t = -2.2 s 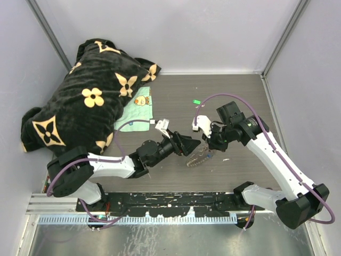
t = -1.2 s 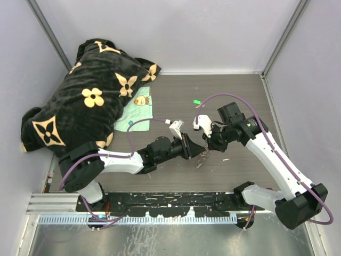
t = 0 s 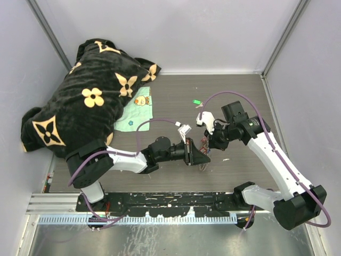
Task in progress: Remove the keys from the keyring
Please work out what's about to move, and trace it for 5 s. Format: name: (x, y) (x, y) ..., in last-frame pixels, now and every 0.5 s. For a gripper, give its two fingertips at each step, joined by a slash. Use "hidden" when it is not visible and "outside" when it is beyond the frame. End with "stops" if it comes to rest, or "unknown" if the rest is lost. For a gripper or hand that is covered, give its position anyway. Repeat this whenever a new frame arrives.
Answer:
keyring with chain and tagged keys: (205, 153) (204, 153) (204, 154) (204, 155) (204, 155) (203, 155) (202, 156) (203, 155) (202, 157) (201, 159) (201, 160)
robot's left gripper: (209, 159)/(210, 159) (194, 149)/(197, 155) (198, 140)/(202, 144) (200, 144)/(204, 146) (203, 145)/(205, 146) (203, 147)/(204, 148) (201, 149)/(202, 150) (202, 157)/(203, 161) (194, 156)/(196, 163) (196, 148)/(198, 156) (202, 145)/(203, 152)

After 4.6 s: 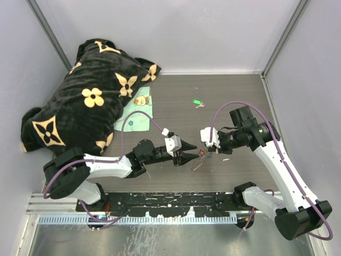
keyring with chain and tagged keys: (201, 158) (201, 161) (201, 162) (201, 163) (199, 163) (196, 158) (192, 152) (194, 150) stops
robot's left gripper: (197, 148)/(199, 155) (202, 146)/(204, 151) (205, 146)/(206, 151) (206, 150)/(206, 152) (204, 151)/(204, 152) (198, 147)/(198, 148) (191, 140)/(191, 140) (192, 134)/(192, 135) (196, 134)/(196, 135) (198, 135)/(199, 136) (199, 136)/(199, 137)
robot's right gripper: (209, 150)/(209, 150) (207, 150)/(207, 150) (206, 151)/(206, 151) (206, 151)/(206, 151) (205, 153)/(205, 150) (203, 154)/(203, 141) (201, 150)/(200, 138) (201, 145)/(199, 138) (200, 143)/(198, 137) (199, 141)/(198, 136) (197, 139)/(197, 139)

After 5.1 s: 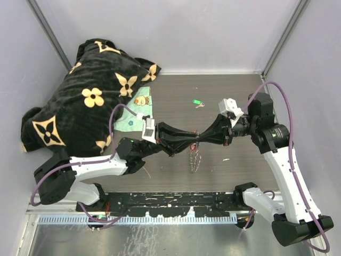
keyring with chain and tagged keys: (195, 152) (203, 155) (206, 158) (206, 160) stops
robot's left gripper: (197, 135)/(197, 138) (181, 141)/(183, 152) (189, 148)/(191, 154) (199, 138)/(200, 141) (203, 144)/(204, 149) (205, 148)/(205, 153) (205, 148)/(206, 152) (204, 147)/(205, 151) (201, 146)/(202, 151) (202, 147)/(203, 151) (204, 150)/(205, 153)
robot's right gripper: (197, 138)/(197, 138) (207, 147)/(207, 147) (214, 149)/(214, 149) (209, 151)/(209, 151) (208, 150)/(208, 150) stops

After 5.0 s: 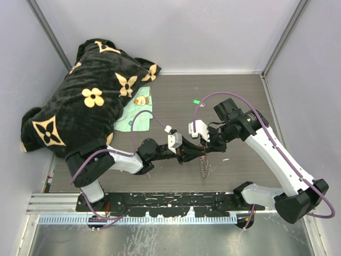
keyring with chain and tagged keys: (205, 161) (202, 159) (200, 157) (197, 156) (193, 157) (193, 157) (195, 157) (196, 158) (197, 158) (204, 158) (207, 159)
robot's left gripper: (205, 150)/(205, 153) (205, 151)/(206, 152) (201, 149)/(201, 150) (195, 147)/(195, 148) (194, 147)/(194, 147) (194, 148)/(195, 148) (196, 148)/(196, 148) (197, 148)/(197, 149) (197, 147)/(198, 150) (187, 146)/(189, 153) (195, 142)/(196, 145)
robot's right gripper: (206, 151)/(206, 151) (206, 152)/(206, 152) (206, 153)/(205, 148) (203, 145)/(202, 139) (199, 150)/(199, 147) (199, 152)/(198, 147) (199, 151)/(198, 147) (199, 150)/(198, 148) (200, 150)/(200, 150) (211, 147)/(211, 147) (213, 148)/(213, 148)

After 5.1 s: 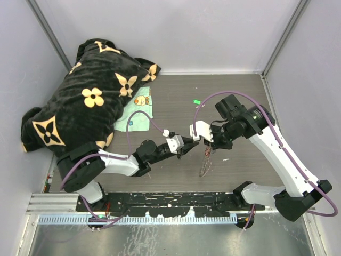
robot's left gripper: (198, 140)/(199, 142) (205, 142)/(206, 145) (207, 145)/(208, 149) (205, 148)/(207, 152) (206, 149)/(207, 155) (207, 149)/(208, 154) (207, 148)/(209, 154) (200, 142)/(203, 149) (202, 143)/(204, 150) (203, 144)/(205, 150) (205, 145)/(207, 152)

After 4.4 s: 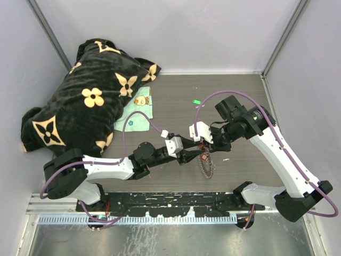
robot's left gripper: (202, 144)/(205, 150) (205, 145)/(207, 152) (206, 145)/(207, 152) (205, 146)/(207, 150) (203, 144)/(205, 148) (202, 143)/(204, 148) (203, 146)/(205, 151) (204, 148)/(206, 154) (206, 149)/(207, 153) stops

